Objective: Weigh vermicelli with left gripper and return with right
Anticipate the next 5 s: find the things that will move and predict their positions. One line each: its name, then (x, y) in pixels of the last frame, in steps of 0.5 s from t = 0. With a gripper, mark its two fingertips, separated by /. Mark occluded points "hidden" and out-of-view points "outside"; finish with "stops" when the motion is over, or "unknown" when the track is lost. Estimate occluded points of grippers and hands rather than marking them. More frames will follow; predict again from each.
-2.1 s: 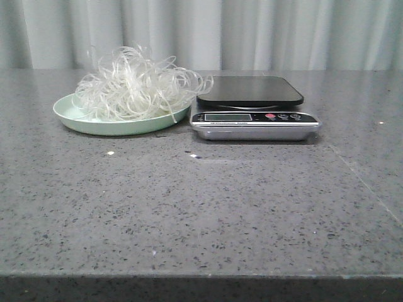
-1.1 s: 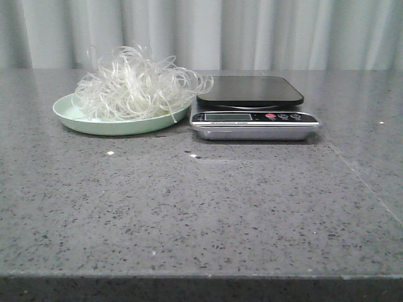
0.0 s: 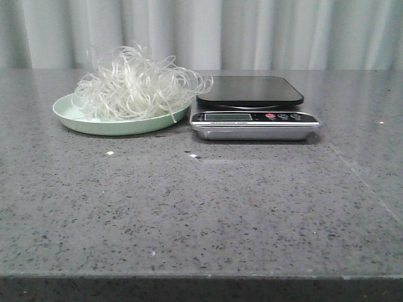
white vermicelli bundle: (137, 87) (137, 87) (138, 88) (139, 90) (169, 51) (222, 50) (249, 67) stops
left gripper: outside outside outside (103, 80)/(147, 79) (142, 35)/(171, 34) (194, 30)/(224, 28) outside outside outside outside outside

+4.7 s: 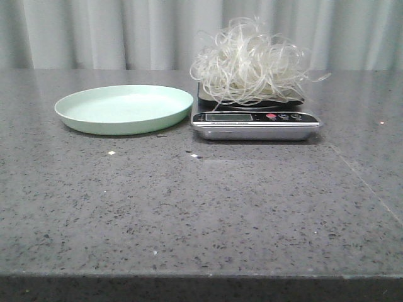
white vermicelli bundle: (250, 65) (250, 65) (250, 65) (250, 65) (250, 65) (250, 66) (249, 68) (197, 41) (157, 43) (141, 71) (131, 87)

